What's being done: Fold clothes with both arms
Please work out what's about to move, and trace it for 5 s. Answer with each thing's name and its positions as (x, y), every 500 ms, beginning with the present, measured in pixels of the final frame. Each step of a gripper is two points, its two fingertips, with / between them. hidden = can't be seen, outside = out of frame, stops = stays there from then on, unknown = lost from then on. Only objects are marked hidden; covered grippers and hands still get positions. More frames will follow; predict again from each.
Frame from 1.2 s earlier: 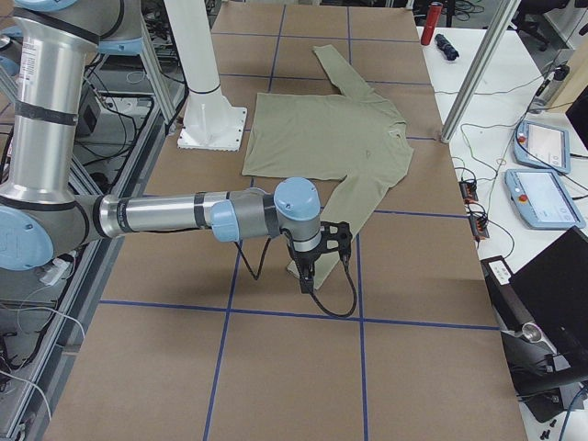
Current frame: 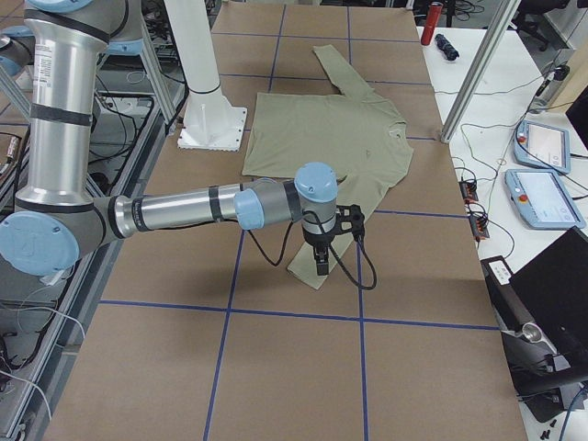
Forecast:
robot's right gripper: (327, 232)/(331, 260) (332, 244)/(333, 271) (327, 255)/(327, 279) (321, 263)/(320, 288) (320, 268)/(318, 290) (319, 271)/(318, 290) (319, 276)/(319, 283) (321, 271)/(321, 272) (321, 254)/(321, 255) (328, 209)/(328, 210) (355, 145)/(354, 146)

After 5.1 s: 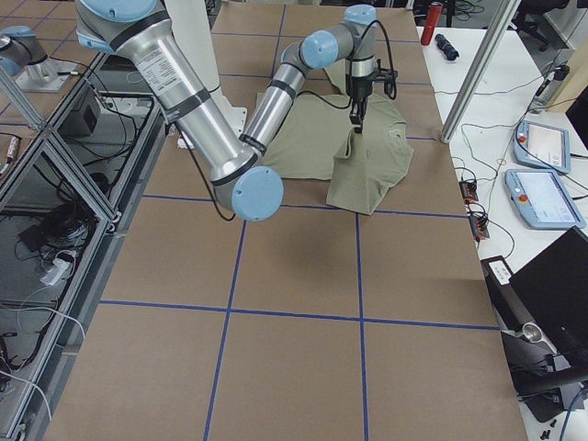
robot's left gripper: outside outside outside outside outside outside outside outside (338, 9)/(336, 16) (332, 26)/(331, 32) (332, 37)/(331, 43)
robot's right gripper: (359, 130)/(359, 130) (367, 89)/(367, 90) (361, 82)/(360, 82) (353, 88)/(353, 88) (356, 87)/(356, 88) (364, 82)/(362, 86) (373, 73)/(368, 85) (379, 86)/(378, 99) (382, 131)/(388, 148) (364, 171)/(373, 191) (346, 185)/(354, 207)

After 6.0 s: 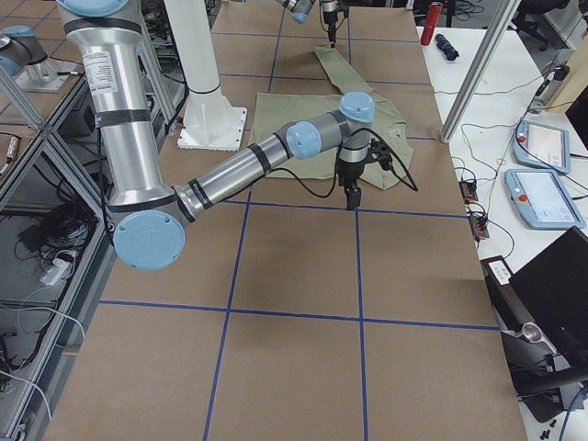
robot's left gripper: (334, 45)/(333, 50) (333, 45)/(332, 50) (333, 46)/(331, 50) (332, 48)/(332, 49) (330, 47)/(330, 47) (332, 41)/(332, 41) (349, 40)/(349, 40) (357, 60)/(358, 61) (355, 111)/(355, 111) (349, 137)/(350, 138) (350, 146)/(351, 146)
robot's right gripper: (342, 187)/(350, 209) (342, 187)/(350, 210) (342, 187)/(350, 210) (342, 187)/(350, 209) (342, 187)/(350, 210) (341, 196)/(349, 219) (335, 219)/(345, 244) (326, 240)/(335, 268) (323, 246)/(332, 274) stops

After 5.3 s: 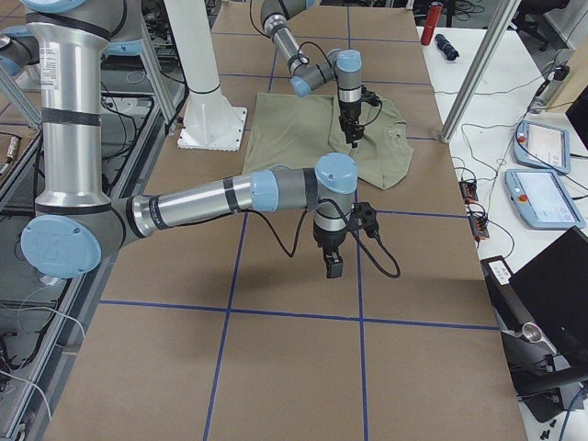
robot's left gripper: (349, 145)/(354, 149) (340, 134)/(346, 144) (340, 112)/(343, 121) (347, 85)/(345, 92) (354, 67)/(349, 73) (357, 59)/(351, 64) stops
robot's right gripper: (322, 247)/(330, 276) (329, 234)/(336, 263) (345, 194)/(349, 220) (350, 153)/(350, 172) (351, 137)/(349, 151) (351, 134)/(347, 144) (349, 143)/(345, 149) (347, 145)/(344, 150) (345, 145)/(345, 146) (340, 151)/(339, 151) (336, 151)/(334, 155)

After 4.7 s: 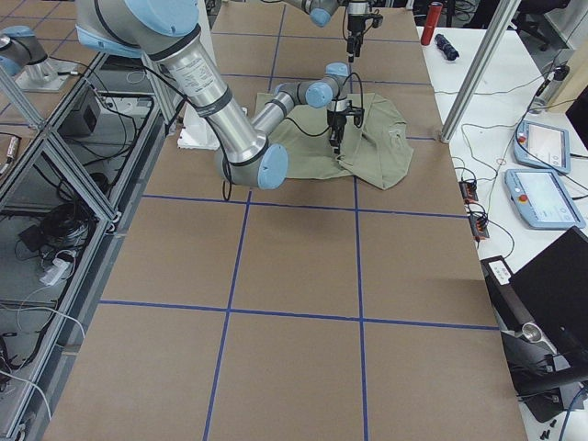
robot's left gripper: (356, 59)/(350, 64) (356, 59)/(350, 64) (353, 58)/(347, 63) (334, 55)/(330, 60) (312, 60)/(309, 64) (287, 76)/(287, 80) (270, 89)/(271, 94) (264, 93)/(265, 98) (263, 96)/(263, 99) stops
robot's right gripper: (337, 153)/(337, 153) (334, 150)/(331, 156) (326, 142)/(323, 154) (307, 133)/(304, 148) (287, 139)/(283, 157) (277, 148)/(271, 168) (277, 149)/(270, 169) (276, 150)/(270, 170) (276, 151)/(270, 170) (275, 153)/(269, 172) (274, 156)/(266, 174)

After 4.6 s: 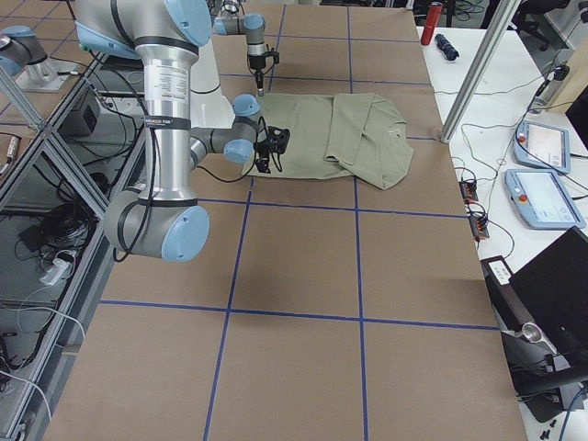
olive long-sleeved shirt: (329, 138) (329, 137) (328, 136) (328, 136) (328, 136) (326, 135) (319, 132) (312, 128) (310, 127) (322, 132) (329, 133)
robot's left gripper: (261, 97)/(261, 97) (260, 94)/(260, 94) (261, 91)/(261, 91) (261, 89)/(261, 90) (262, 89)/(262, 89) (262, 88)/(262, 89) (261, 87)/(261, 88) (248, 63)/(248, 63) (253, 49)/(253, 49) (305, 60)/(305, 61) (337, 63)/(337, 63)
robot's right gripper: (275, 153)/(269, 172) (273, 156)/(265, 174) (264, 159)/(257, 174) (256, 165)/(251, 178) (251, 169)/(247, 179) (249, 170)/(247, 177) (245, 172)/(245, 173) (234, 148)/(233, 148) (245, 125)/(245, 126) (296, 128)/(296, 128) (339, 136)/(339, 137)

